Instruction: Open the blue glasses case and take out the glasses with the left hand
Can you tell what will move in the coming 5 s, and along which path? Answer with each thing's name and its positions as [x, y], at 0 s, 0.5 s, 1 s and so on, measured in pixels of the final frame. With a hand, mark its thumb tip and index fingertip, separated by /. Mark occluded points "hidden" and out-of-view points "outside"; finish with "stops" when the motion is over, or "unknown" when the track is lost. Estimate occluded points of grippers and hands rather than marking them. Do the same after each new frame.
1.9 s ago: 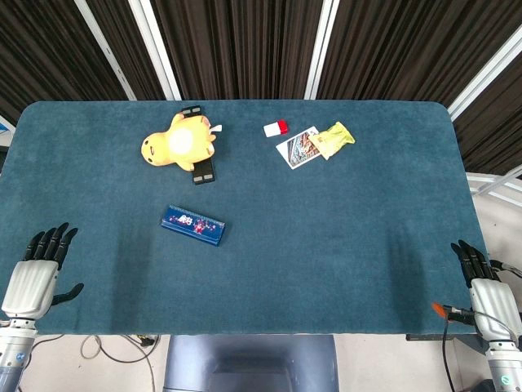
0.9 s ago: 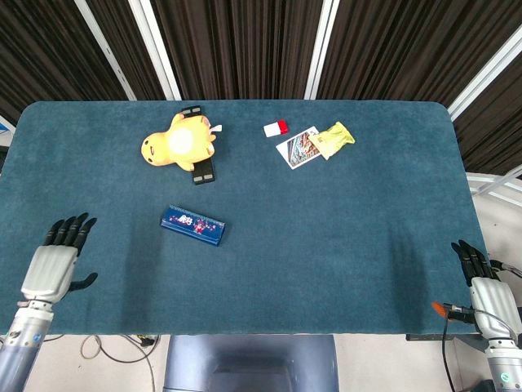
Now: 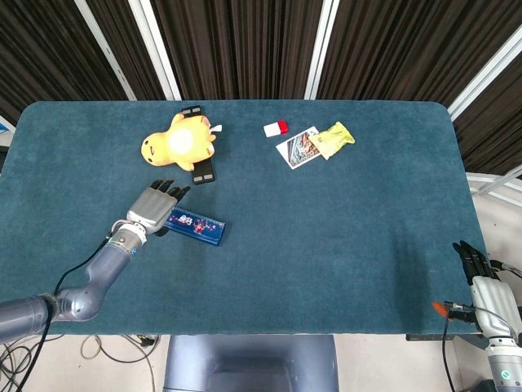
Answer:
blue glasses case: [193, 225] [193, 225] [195, 225] [201, 223] [207, 220] [209, 220] [210, 218] [213, 212] [213, 212] [205, 215] [183, 231]
wire-rimmed glasses: hidden hidden hidden hidden [208, 223] [208, 223] [208, 223] [208, 223] [208, 223] [203, 226] [191, 234]
left robot hand: [169, 227]/[189, 188] [172, 226]/[193, 189] [175, 225]/[195, 190] [181, 221]/[199, 189] [191, 216]/[207, 183] [204, 208]/[219, 173] [205, 214]/[220, 176] [174, 226]/[190, 188] [180, 236]/[197, 203] [165, 244]/[177, 217] [163, 274]/[177, 248]

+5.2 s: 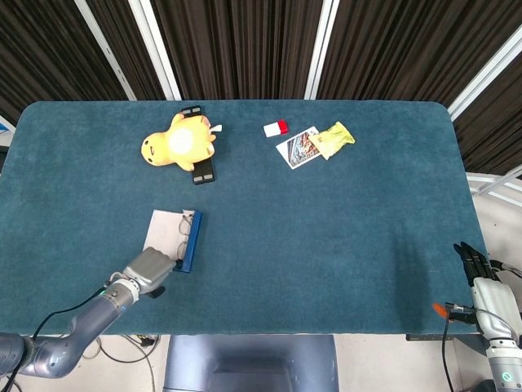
blue glasses case: [173, 240] [188, 258] [188, 258] [188, 258] [187, 260] [183, 275] [182, 277] [182, 277] [181, 276] [178, 262] [174, 247]
wire-rimmed glasses: [184, 238] [197, 247] [197, 247] [197, 247] [195, 249] [185, 260] [182, 261] [182, 261] [182, 260] [179, 247] [172, 249]
left robot hand: [164, 288]/[180, 263] [197, 286]/[214, 259] [202, 259]/[224, 219] [189, 242]/[207, 205] [181, 246]/[194, 217] [160, 258]/[170, 232] [165, 260]/[174, 236] [181, 258]/[190, 237] [184, 256]/[191, 238] [182, 243]/[187, 225] [176, 232]/[180, 213]

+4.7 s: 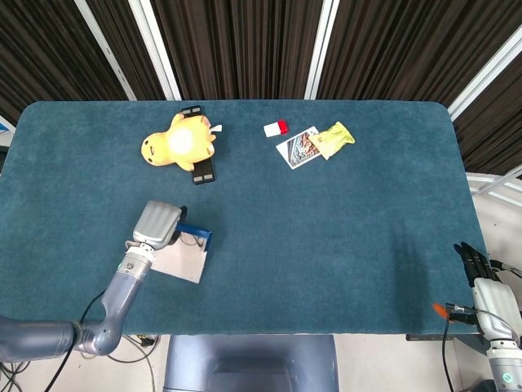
wire-rimmed glasses: [177, 237] [169, 257] [168, 258] [168, 258] [168, 258] [168, 258] [169, 258] [177, 256] [213, 254] [242, 262] [245, 263]
left robot hand: [179, 234]/[184, 215] [174, 230]/[177, 212] [173, 234]/[177, 212] [170, 242]/[174, 219] [161, 260]/[164, 247] [162, 257]/[164, 245] [168, 257]/[169, 248] [176, 254]/[177, 247] [212, 254]/[214, 246] [240, 263]/[246, 250] [236, 264]/[246, 237]

